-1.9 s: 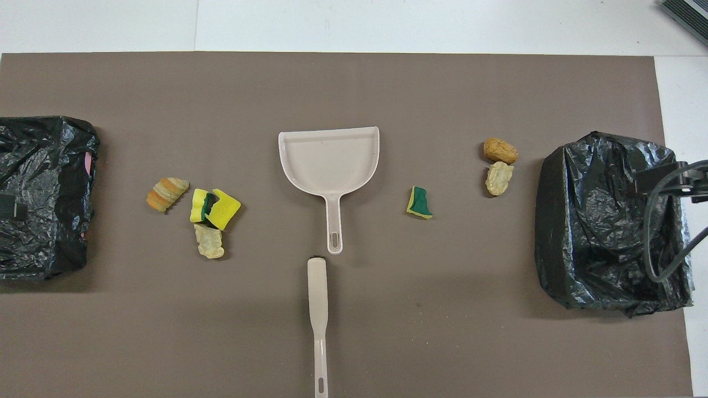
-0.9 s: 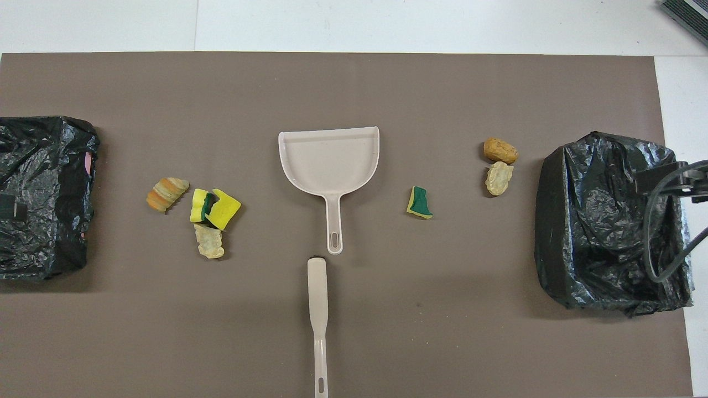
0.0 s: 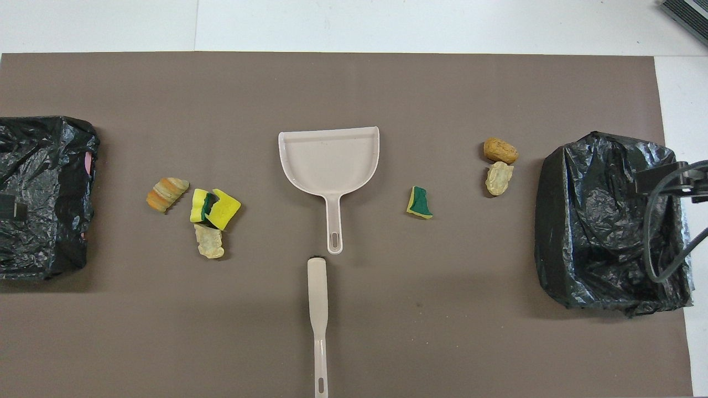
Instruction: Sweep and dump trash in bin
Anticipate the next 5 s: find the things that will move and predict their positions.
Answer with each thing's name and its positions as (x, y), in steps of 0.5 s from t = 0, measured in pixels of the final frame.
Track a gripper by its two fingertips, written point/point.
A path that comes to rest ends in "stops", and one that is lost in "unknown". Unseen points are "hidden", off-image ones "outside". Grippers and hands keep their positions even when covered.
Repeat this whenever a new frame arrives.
robot's right gripper: (693, 194)/(632, 191) (691, 195)/(631, 191) (690, 195)/(630, 192) (680, 194)/(621, 192) (630, 181)/(573, 178) (550, 165)/(498, 158) (484, 160)/(435, 153) (429, 175)/(381, 171) (387, 185)/(341, 186) (346, 205)/(304, 208) (348, 212)/(309, 213)

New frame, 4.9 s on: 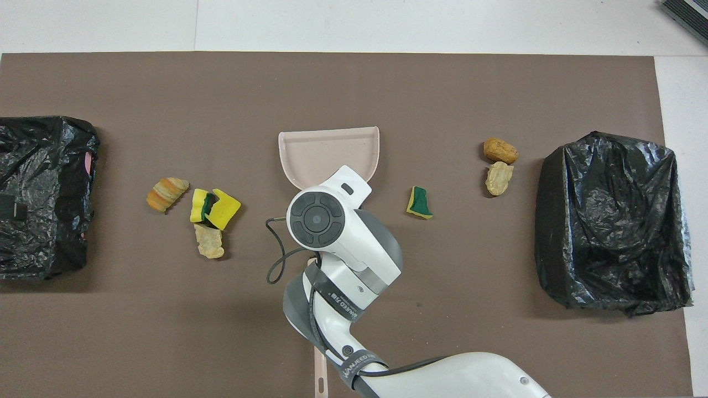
beige dustpan: (330, 177) (330, 177) (330, 177) (346, 169) (388, 153) (423, 168) (432, 192) (434, 208) (432, 210) (430, 208) (415, 206)
beige hand brush: (319, 326) (319, 326) (319, 326) (319, 326) (319, 326) (319, 326) (319, 326) (319, 326) (319, 325) (311, 317) (257, 288)
robot's left gripper: (18, 212)/outside (18, 212)/outside (31, 213)/outside (148, 264)/(88, 261) (237, 297)/(185, 291) (321, 315)/(276, 312) (335, 336)/(293, 333) (341, 356)/(300, 354) (330, 356)/(307, 354) (320, 354)/(308, 353) (273, 320)/(259, 320)
robot's right gripper: (346, 211)/(308, 213) (353, 218)/(315, 218) (343, 218)/(322, 218) (354, 218)/(340, 220) (430, 183)/(417, 190) (482, 187)/(473, 199) (494, 199)/(490, 212) (496, 209)/(493, 222) (495, 209)/(493, 223) (490, 194)/(490, 209) (468, 192)/(469, 207)

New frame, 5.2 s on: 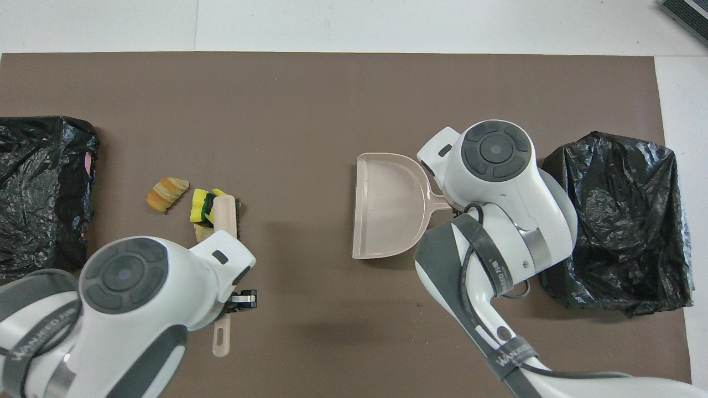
beige dustpan: (406, 207) (365, 214) (360, 214) (361, 215) (361, 216) (361, 216) (361, 216) (361, 216) (361, 216) (362, 220) (364, 225)
beige hand brush: (225, 272) (133, 220) (113, 199) (143, 217) (198, 237) (264, 255) (293, 255) (285, 269) (237, 298) (250, 290) (294, 269)
orange striped bread piece: (167, 195) (167, 195) (167, 195) (176, 195) (222, 201) (286, 216) (326, 217) (330, 217) (330, 217) (331, 222) (338, 224)
yellow-green sponge piece: (202, 206) (202, 206) (202, 206) (205, 207) (236, 215) (300, 228) (343, 228) (346, 228) (346, 228) (349, 233) (352, 237)
yellow-green sponge piece: (223, 209) (223, 209) (223, 209) (226, 210) (255, 215) (317, 222) (365, 220) (368, 221) (368, 221) (370, 227) (372, 230)
pale bread piece: (209, 241) (209, 241) (209, 241) (209, 241) (209, 241) hidden hidden hidden (248, 261) (265, 252) (305, 233)
robot's left gripper: (231, 303)/(216, 304) (134, 253)/(120, 254) (111, 226)/(97, 226) (141, 247)/(129, 247) (200, 267)/(188, 267) (270, 285)/(258, 285) (303, 284)/(292, 285) (298, 296)/(286, 298) (244, 323)/(232, 330) (267, 315)/(257, 321) (316, 293)/(305, 297)
robot's right gripper: (456, 195)/(456, 209) (413, 209)/(412, 223) (409, 204)/(409, 219) (409, 202)/(410, 216) (408, 200)/(409, 214) (408, 200)/(409, 214) (408, 200)/(409, 214) (409, 201)/(409, 215) (409, 201)/(410, 215) (410, 205)/(411, 218) (413, 210)/(414, 224)

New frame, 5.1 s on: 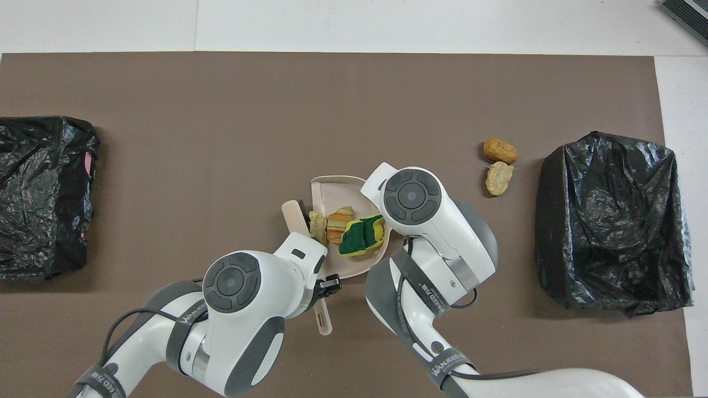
beige dustpan: (364, 227) (365, 228) (367, 225) (371, 219) (412, 203) (491, 192) (581, 202) (659, 217) (683, 229) (694, 236) (707, 226)
beige hand brush: (306, 264) (323, 259) (298, 259) (269, 283) (293, 303) (318, 305) (321, 304) stops
orange striped bread piece: (340, 224) (355, 220) (355, 218) (357, 210) (398, 193) (473, 182) (561, 191) (637, 205) (633, 220) (579, 234) (579, 234)
yellow-green sponge piece: (353, 238) (358, 238) (357, 235) (359, 229) (405, 214) (487, 202) (581, 211) (654, 225) (654, 246) (626, 274) (610, 271)
yellow-green sponge piece: (373, 231) (378, 233) (379, 232) (381, 226) (430, 209) (511, 196) (604, 205) (679, 220) (686, 235) (675, 243) (690, 234)
pale bread piece: (317, 228) (336, 223) (329, 224) (329, 217) (371, 203) (446, 194) (537, 206) (610, 217) (619, 225) (606, 230) (597, 227)
robot's left gripper: (324, 290)/(313, 294) (337, 287)/(326, 289) (314, 286)/(302, 289) (283, 314)/(269, 316) (303, 334)/(290, 336) (331, 331)/(320, 333) (333, 331)/(321, 332) (335, 329)/(320, 332) (347, 315)/(306, 323) (291, 258)/(250, 270) (209, 235)/(167, 244)
robot's right gripper: (413, 210)/(414, 224) (416, 212)/(417, 225) (419, 213)/(420, 227) (421, 207)/(422, 221) (470, 183)/(471, 198) (562, 166)/(566, 183) (664, 173)/(670, 189) outside outside outside outside

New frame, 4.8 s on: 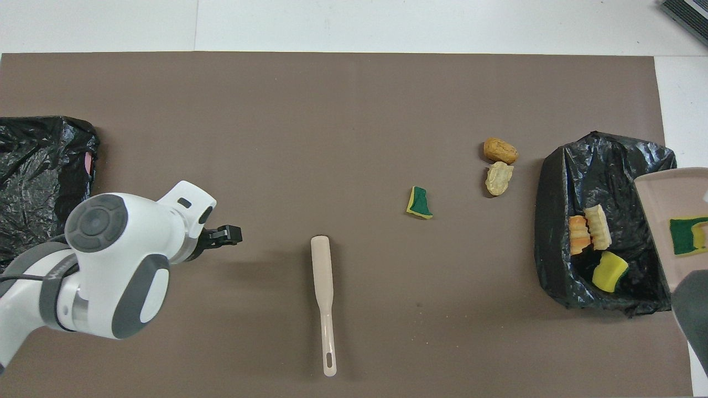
beige dustpan: (707, 229) (707, 221) (707, 221) (683, 226) (667, 226) (642, 226) (614, 214) (570, 191) (508, 176) (441, 166) (380, 159)
yellow-green sponge piece: (690, 235) (689, 231) hidden hidden hidden hidden (627, 230) hidden hidden (627, 230) (627, 230)
robot's left gripper: (234, 239)/(193, 249) (159, 239)/(112, 245) (117, 234)/(61, 240) (56, 226)/outside (59, 219)/outside stops
robot's right gripper: outside outside outside outside outside outside (699, 217)/(697, 236) (648, 225)/(637, 239) (554, 228)/(540, 235) (467, 215)/(452, 218) (387, 208)/(372, 209)

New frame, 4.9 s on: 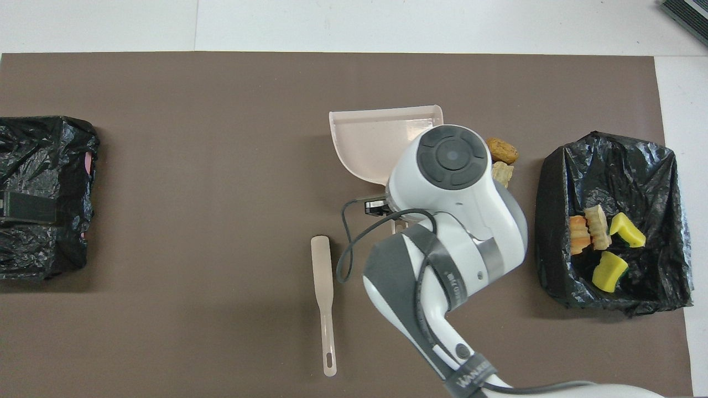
beige dustpan: (391, 160) (331, 152) (323, 155) stops
robot's left gripper: (57, 219)/outside (57, 219)/outside (57, 219)/outside (57, 219)/outside (57, 219)/outside (57, 219)/outside (57, 219)/outside (57, 219)/outside (57, 219)/outside (64, 220)/outside (148, 173)/(88, 176)
robot's right gripper: (402, 209)/(387, 211) (335, 196)/(321, 196) (329, 195)/(314, 194) (344, 183)/(299, 180) (381, 187)/(331, 182) (415, 235)/(364, 230) (401, 311)/(354, 308) (386, 344)/(340, 343) (349, 343)/(310, 346) (345, 338)/(319, 340) (342, 338)/(322, 340)

